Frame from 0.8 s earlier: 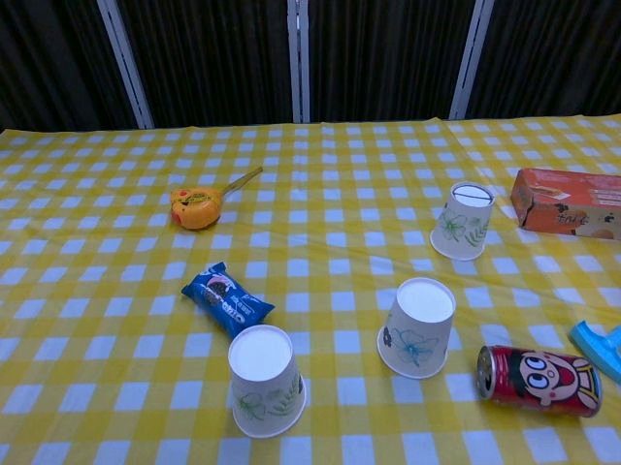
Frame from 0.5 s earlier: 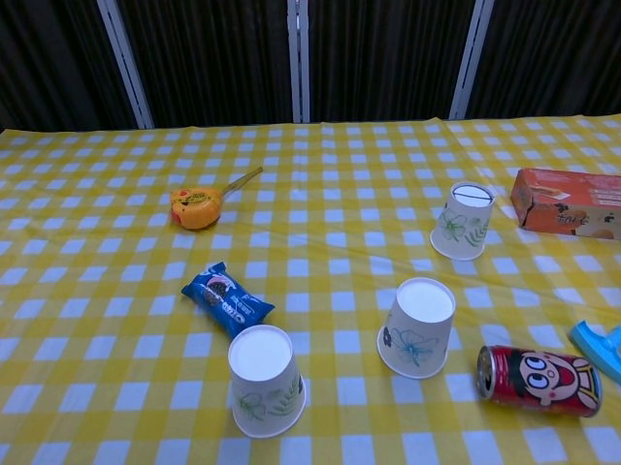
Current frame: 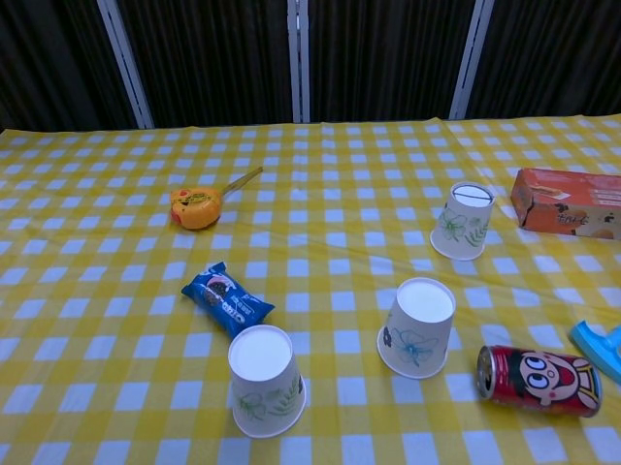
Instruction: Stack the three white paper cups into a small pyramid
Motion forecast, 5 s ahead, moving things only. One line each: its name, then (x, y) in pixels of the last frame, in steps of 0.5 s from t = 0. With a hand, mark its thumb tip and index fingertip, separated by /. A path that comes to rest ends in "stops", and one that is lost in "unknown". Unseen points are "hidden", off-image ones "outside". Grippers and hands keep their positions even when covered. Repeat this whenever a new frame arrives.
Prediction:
white paper cup with green flower: (266, 382) (266, 382) (266, 382) (266, 382) (266, 376) (304, 342) (341, 319) (352, 322) stops
left robot hand: outside outside (156, 346)/(242, 265) (224, 380)/(300, 312) (241, 388)/(299, 337) (283, 351)/(330, 307) (326, 327)/(367, 285) (341, 333)/(396, 272) (290, 304)/(356, 210) (235, 268)/(299, 156) outside

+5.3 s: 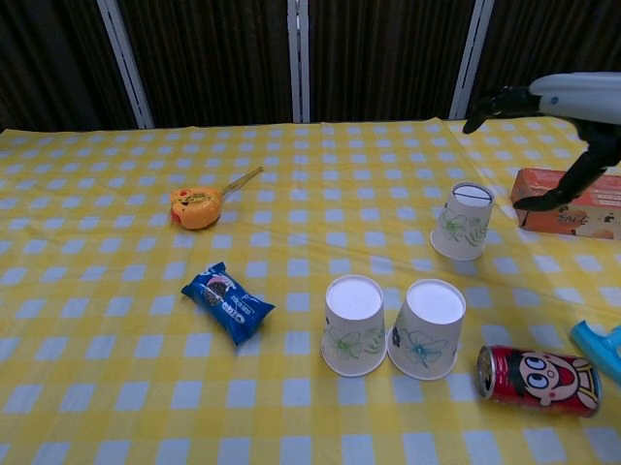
white paper cup with black-marked base: (463, 221) (463, 221) (463, 221) (455, 216) (408, 185) (324, 154) (376, 232) (410, 260) (410, 264) (404, 270) (406, 271)
right robot hand: (516, 204)/(466, 132) (449, 215)/(413, 171) (476, 216)/(447, 179) (473, 209)/(451, 181) (432, 178)/(405, 143) (363, 142)/(318, 92) (417, 224)/(364, 179) (450, 255)/(398, 211) (448, 260)/(396, 216) (458, 252)/(393, 193) (481, 232)/(400, 154)

